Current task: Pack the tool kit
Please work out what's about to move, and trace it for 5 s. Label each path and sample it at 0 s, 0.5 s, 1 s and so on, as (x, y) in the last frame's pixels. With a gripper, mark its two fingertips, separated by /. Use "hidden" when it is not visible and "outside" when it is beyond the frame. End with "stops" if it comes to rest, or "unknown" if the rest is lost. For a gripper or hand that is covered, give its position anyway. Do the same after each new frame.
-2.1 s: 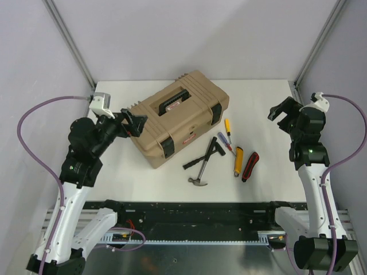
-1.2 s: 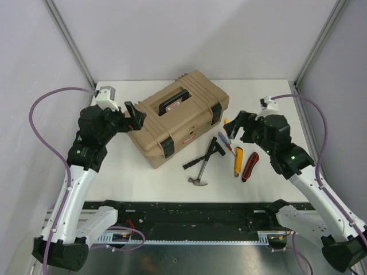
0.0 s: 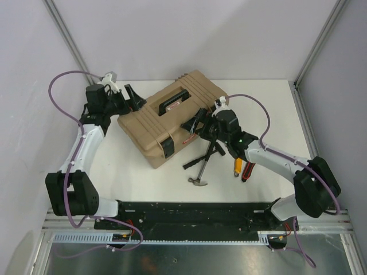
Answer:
tan plastic toolbox: (174, 119) (173, 118) (172, 119) (172, 119) (178, 117) (179, 115) (177, 109) stops
robot's left gripper: (131, 105)/(146, 101) (133, 114)/(146, 113) (132, 127)/(146, 124) (132, 132)/(146, 126) (143, 136)/(154, 130) (145, 133)/(157, 127) (140, 115)/(153, 109) (152, 114)/(166, 109) (156, 114)/(172, 111) (158, 115)/(175, 114) (158, 115)/(174, 115)
robot's right gripper: (182, 125)/(195, 131) (194, 117)/(201, 122) (208, 102)/(217, 111) (212, 134)/(216, 146) (203, 142)/(201, 155) (207, 135)/(204, 148) (207, 126)/(203, 139) (211, 125)/(207, 139) (208, 119)/(202, 133) (207, 123)/(203, 133) (207, 125)/(204, 132)

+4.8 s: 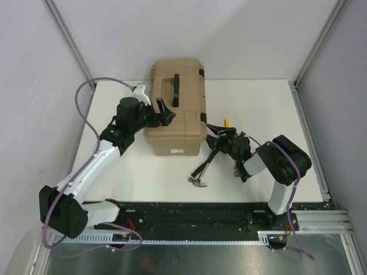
tan plastic toolbox: (177, 108) (177, 108) (177, 108) (176, 107) (175, 107) (174, 108) (174, 108) (174, 108) (174, 108) (167, 111) (168, 117)
robot's left gripper: (158, 115)/(174, 114) (159, 115)/(175, 115) (159, 115)/(175, 115) (159, 115)/(175, 115) (159, 115)/(175, 115) (157, 115)/(174, 115) (152, 118)/(170, 118) (139, 115)/(158, 113) (140, 123)/(157, 120) (133, 123)/(151, 118) (130, 107)/(148, 102)
robot's right gripper: (207, 124)/(204, 132) (207, 126)/(206, 132) (206, 123)/(202, 135) (208, 125)/(206, 130) (209, 125)/(208, 129) (212, 114)/(212, 123) (213, 103)/(223, 112) (201, 110)/(214, 115) (195, 107)/(202, 108) (185, 114)/(189, 114) (182, 128)/(193, 129)

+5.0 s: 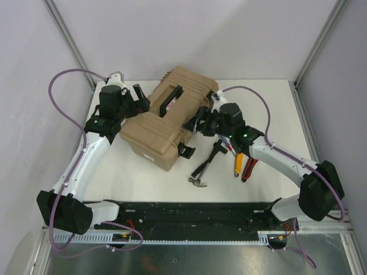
robot's left gripper: (130, 107)/(148, 101) (138, 101)/(156, 97) (140, 106)/(158, 104) (147, 113)/(161, 110) (149, 116)/(163, 113) (149, 116)/(164, 112) (149, 116)/(164, 113) (149, 116)/(164, 113) (148, 115)/(163, 113) (146, 116)/(162, 114) (141, 119)/(159, 117)
robot's right gripper: (183, 125)/(195, 128) (214, 114)/(218, 126) (214, 112)/(211, 125) (215, 100)/(210, 113) (214, 93)/(208, 105) (213, 97)/(209, 105) (213, 97)/(210, 105) (213, 98)/(211, 104) (215, 93)/(215, 97) (221, 79)/(225, 91) (215, 92)/(227, 102)

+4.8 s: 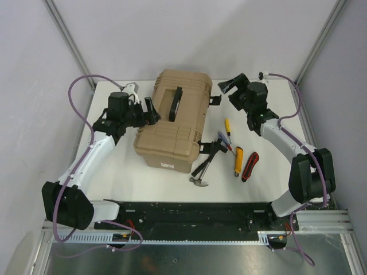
tan plastic toolbox: (173, 121) (173, 121) (173, 121) (173, 120) (173, 120) (168, 116) (162, 114) (158, 113) (156, 112) (152, 111) (145, 111)
robot's left gripper: (143, 119)/(159, 117) (148, 105)/(165, 106) (167, 105)/(181, 108) (171, 107)/(174, 107) (168, 103)/(171, 103) (157, 96)/(160, 95) (141, 95)/(143, 93) (133, 95)/(135, 93) (124, 97)/(125, 95) (114, 100)/(114, 97) (99, 105)/(99, 103)
robot's right gripper: (220, 84)/(229, 96) (211, 104)/(224, 111) (219, 122)/(233, 129) (223, 123)/(237, 131) (220, 123)/(234, 130) (202, 134)/(219, 136) (189, 140)/(208, 139) (182, 138)/(196, 135) (183, 139)/(191, 138) stops

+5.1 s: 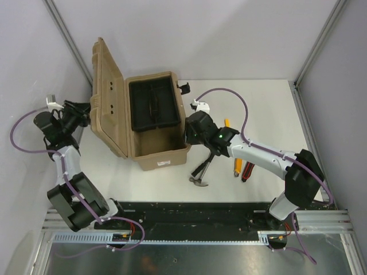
steel claw hammer: (207, 163) (207, 163) (207, 163) (207, 163) (207, 163) (209, 162) (213, 153) (216, 130) (179, 90) (163, 90) (162, 91)
robot's left gripper: (99, 107)/(99, 103) (90, 111)/(93, 98) (63, 99)/(69, 83) (66, 78)/(81, 68) (78, 76)/(94, 70) (79, 76)/(95, 69) (80, 76)/(95, 69) (80, 76)/(95, 69) (82, 76)/(96, 68) stops
robot's right gripper: (185, 136)/(191, 136) (185, 136)/(198, 136) (211, 122)/(228, 125) (212, 152)/(225, 154) (207, 151)/(217, 154) (212, 152)/(213, 152) (217, 141)/(218, 141) (217, 118)/(219, 118) (178, 75)/(179, 74) (161, 79)/(163, 79) (160, 81)/(162, 80)

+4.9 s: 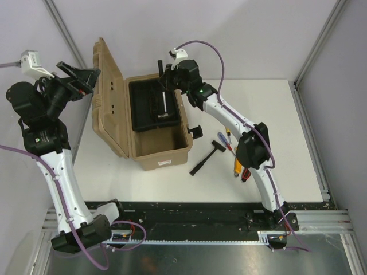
steel claw hammer: (163, 90) (161, 93) (161, 97) (161, 99) (161, 99) (161, 99) (160, 99) (159, 98) (160, 93) (161, 77) (185, 70)
robot's left gripper: (83, 76)/(98, 69) (83, 77)/(98, 70) (82, 77)/(98, 69) (94, 73)/(111, 69) (102, 73)/(119, 73) (102, 74)/(119, 73) (102, 75)/(119, 74) (104, 79)/(121, 78) (106, 81)/(123, 81) (110, 82)/(126, 83) (140, 82)/(155, 86)
robot's right gripper: (161, 80)/(163, 80) (158, 82)/(159, 82) (157, 85)/(160, 85) (159, 86)/(170, 83) (160, 91)/(167, 89) (153, 89)/(162, 87) (147, 87)/(159, 85) (154, 87)/(157, 87) (155, 84)/(158, 84) (157, 65)/(160, 65) (181, 55)/(184, 54)

